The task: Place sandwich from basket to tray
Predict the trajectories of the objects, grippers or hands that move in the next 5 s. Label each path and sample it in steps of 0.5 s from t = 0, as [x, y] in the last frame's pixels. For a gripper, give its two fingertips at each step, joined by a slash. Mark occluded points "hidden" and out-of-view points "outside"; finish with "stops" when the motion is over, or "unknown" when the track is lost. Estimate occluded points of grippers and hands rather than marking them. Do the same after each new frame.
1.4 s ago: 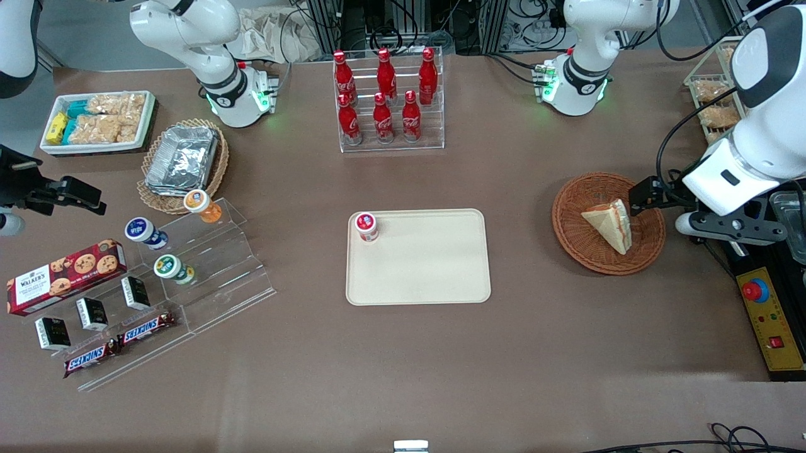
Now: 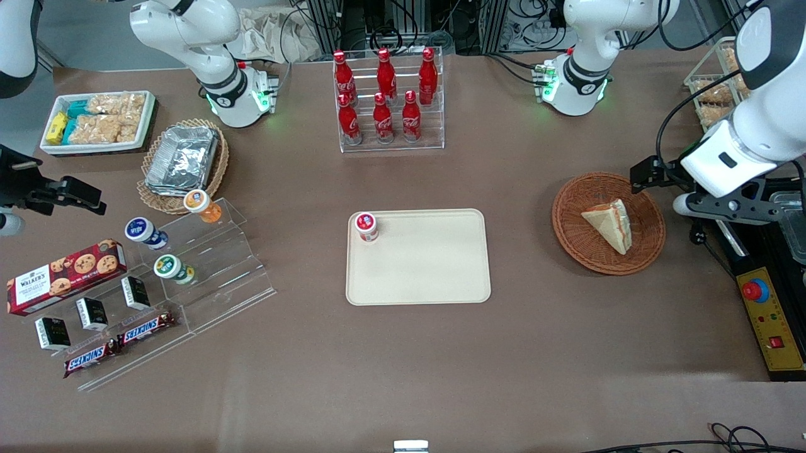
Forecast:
triangular wrapped sandwich: [611, 225] [611, 225] [611, 225] [611, 225] [611, 225] [611, 225] [611, 227] [621, 222] [644, 216] [642, 220] [591, 230]
gripper: [634, 190]/[683, 196] [625, 188]/[671, 186] [615, 196]/[652, 183] [608, 203]/[638, 187] [598, 219]/[620, 196] [596, 226]/[615, 203] [600, 225]/[613, 209] [609, 220]/[617, 211] [635, 207]/[644, 197] [643, 210]/[656, 203] [573, 214]/[587, 210]

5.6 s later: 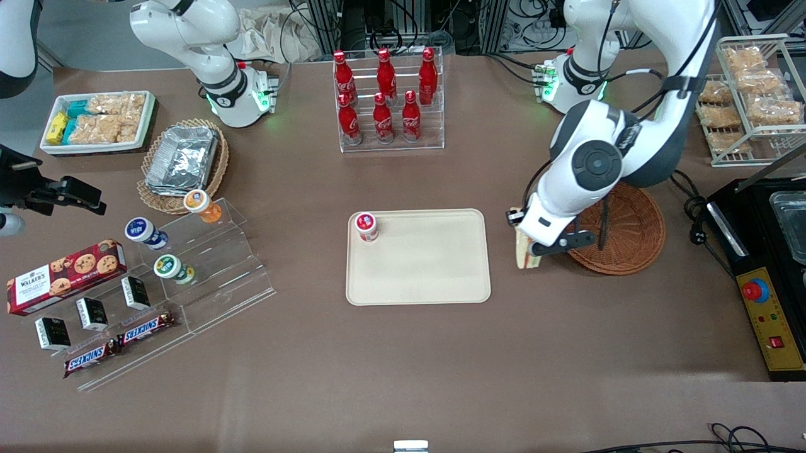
triangular wrapped sandwich: [528, 240] [504, 249] [480, 257] stops
gripper: [521, 224]/[534, 221] [491, 235]/[504, 233] [476, 243]/[489, 241] [474, 247]/[487, 245] [472, 248]/[489, 245] [467, 250]/[495, 244] [463, 253]/[496, 247] [477, 250]/[514, 241] [526, 243]/[568, 237] [596, 227]/[642, 224] [655, 204]/[705, 204]

